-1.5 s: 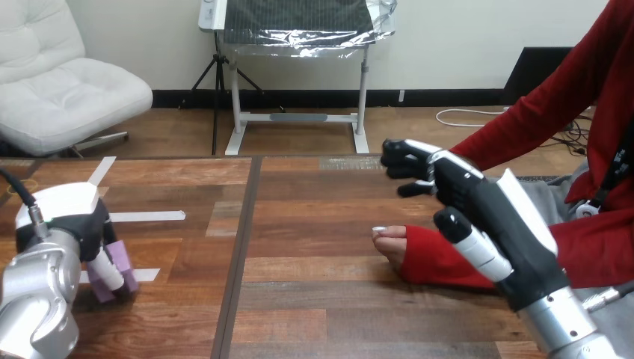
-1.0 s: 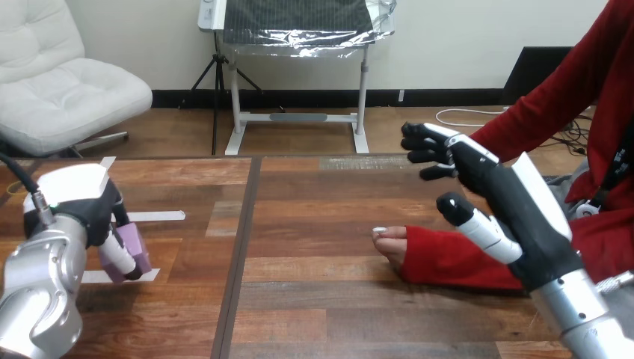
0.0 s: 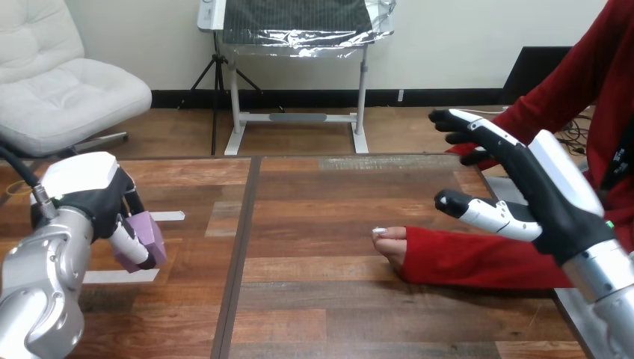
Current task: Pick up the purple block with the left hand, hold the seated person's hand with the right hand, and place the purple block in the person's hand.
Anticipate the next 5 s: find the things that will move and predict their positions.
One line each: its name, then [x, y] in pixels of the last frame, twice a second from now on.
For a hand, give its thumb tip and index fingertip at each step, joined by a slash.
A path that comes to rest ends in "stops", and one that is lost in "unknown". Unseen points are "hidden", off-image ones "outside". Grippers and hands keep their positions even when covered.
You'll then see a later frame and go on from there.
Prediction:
purple block: [139, 242] [144, 235] [150, 227] [156, 221] [157, 222] [159, 223] [160, 223] [161, 223] [163, 223] [165, 221] [168, 220]
left robot hand: [149, 264]/[140, 214] [154, 257]/[145, 208] [159, 251]/[150, 201] [164, 246]/[156, 196] [166, 246]/[157, 197] [168, 248]/[159, 198] [169, 247]/[160, 197] [171, 246]/[162, 197] [173, 246]/[164, 196] [175, 245]/[167, 195] [177, 244]/[170, 193]
right robot hand: [439, 199]/[431, 116] [444, 211]/[438, 125] [449, 222]/[445, 133] [454, 234]/[452, 143] [460, 250]/[452, 165] [462, 268]/[451, 187] [463, 282]/[452, 203] [465, 295]/[453, 219] [467, 307]/[454, 230] [465, 310]/[455, 234] [461, 306]/[457, 235]

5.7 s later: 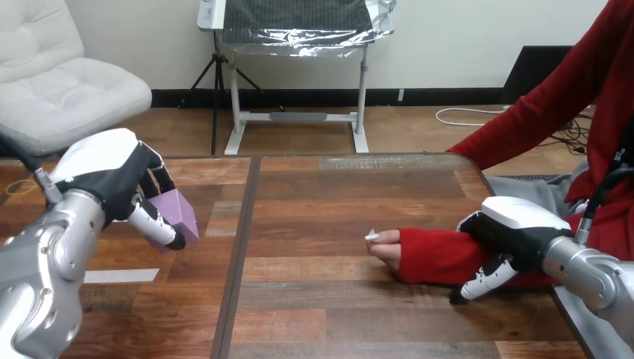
purple block: [170, 220] [171, 219] [174, 217] [184, 208] [199, 212] [210, 215] [220, 208] [240, 199] [260, 191] [277, 188] [292, 190]
left robot hand: [180, 244]/[172, 193] [181, 244]/[173, 192] [183, 241]/[176, 191] [194, 233]/[185, 182] [208, 238]/[196, 187] [219, 238]/[206, 190] [230, 229]/[216, 182] [250, 220]/[235, 175] [269, 212]/[253, 168] [287, 207]/[271, 165] [302, 209]/[286, 167]
right robot hand: [453, 298]/[459, 235] [448, 290]/[460, 237] [444, 286]/[461, 236] [441, 281]/[462, 233] [440, 275]/[462, 229] [437, 269]/[460, 222] [433, 262]/[458, 214] [428, 259]/[453, 208] [422, 256]/[449, 203] [418, 253]/[444, 198] [415, 249]/[441, 196]
person's hand: [367, 237]/[369, 247] [363, 241]/[366, 251] [362, 239]/[366, 250] [364, 233]/[367, 244] [364, 228]/[367, 240] [361, 217]/[360, 232] [358, 204]/[344, 229] [354, 194]/[333, 227] [350, 184]/[322, 225] [347, 175]/[314, 225] [346, 169]/[308, 227]

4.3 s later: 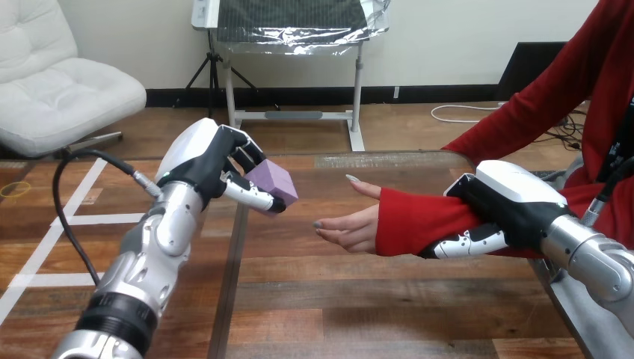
purple block: [271, 186] [286, 189] [301, 192] [320, 193] [340, 194] [344, 187] [348, 180] [352, 174] [352, 174] [352, 174] [354, 182]
left robot hand: [281, 206]/[265, 164] [296, 209]/[280, 166] [311, 211]/[295, 168] [329, 213]/[314, 171] [347, 215]/[335, 175] [352, 208]/[340, 167] [357, 200]/[346, 159] [362, 192]/[352, 152] [362, 192]/[352, 152] [362, 194]/[352, 152] [361, 202]/[354, 160]
right robot hand: [419, 254]/[446, 199] [416, 251]/[442, 197] [414, 248]/[439, 195] [410, 246]/[436, 193] [407, 244]/[434, 191] stops
person's hand: [348, 178]/[316, 224] [347, 172]/[311, 226] [346, 166]/[305, 229] [346, 164]/[303, 233] [347, 164]/[302, 237] [351, 159]/[302, 229] [355, 154]/[303, 221] [360, 150]/[303, 213] [360, 150]/[304, 213] [360, 150]/[304, 215] [358, 157]/[306, 224]

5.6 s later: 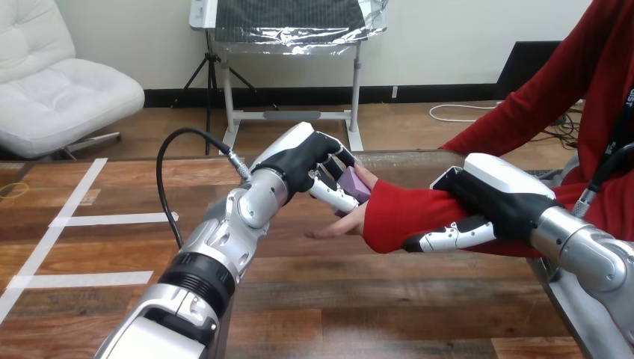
purple block: [355, 189] [353, 187] [348, 183] [340, 178] [334, 178] [333, 180] [331, 184] [331, 189] [330, 197] [337, 218] [355, 231]
left robot hand: [362, 210]/[362, 168] [363, 211]/[368, 166] [357, 207]/[363, 163] [344, 200]/[352, 158] [332, 197]/[338, 155] [320, 194]/[324, 160] [309, 189]/[313, 158] [300, 184]/[303, 151] [291, 176]/[291, 140] [284, 155]/[268, 111] [273, 131]/[241, 90]
right robot hand: [403, 245]/[431, 192] [404, 243]/[429, 189] [400, 244]/[425, 185] [396, 241]/[419, 182] [393, 239]/[416, 182] [392, 240]/[415, 184] [393, 240]/[413, 185] [397, 238]/[411, 186] [400, 234]/[409, 186] [402, 221]/[406, 178] [402, 205]/[403, 157]
person's hand: [355, 164]/[306, 235] [351, 160]/[306, 237] [346, 156]/[302, 235] [337, 150]/[296, 230] [333, 149]/[293, 228] [332, 148]/[291, 229] [330, 150]/[291, 231] [330, 155]/[293, 234] [329, 163]/[296, 240] [335, 184]/[305, 259] [358, 199]/[325, 261]

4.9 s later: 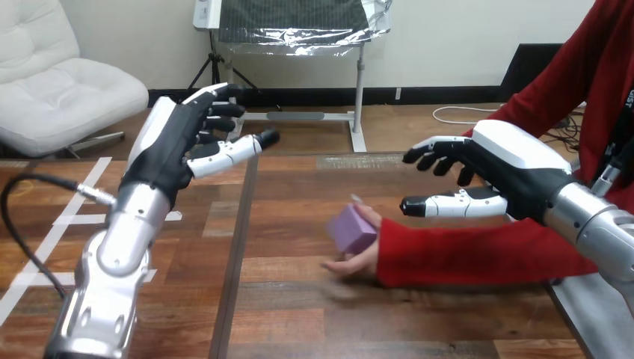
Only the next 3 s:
purple block: [352, 231] [367, 230] stops
left robot hand: [275, 135]/[241, 90] [266, 116]/[242, 90] [256, 108]/[248, 95] [251, 118]/[251, 103] [244, 125]/[249, 112] [239, 134]/[251, 126] [222, 134]/[260, 132]
right robot hand: [402, 206]/[404, 159] [401, 201]/[400, 149] [404, 194]/[399, 131] [418, 179]/[407, 102] [449, 168]/[415, 72] [448, 188]/[400, 92] [441, 203]/[386, 109]
person's hand: [354, 199]/[322, 264] [374, 199]/[339, 249] stops

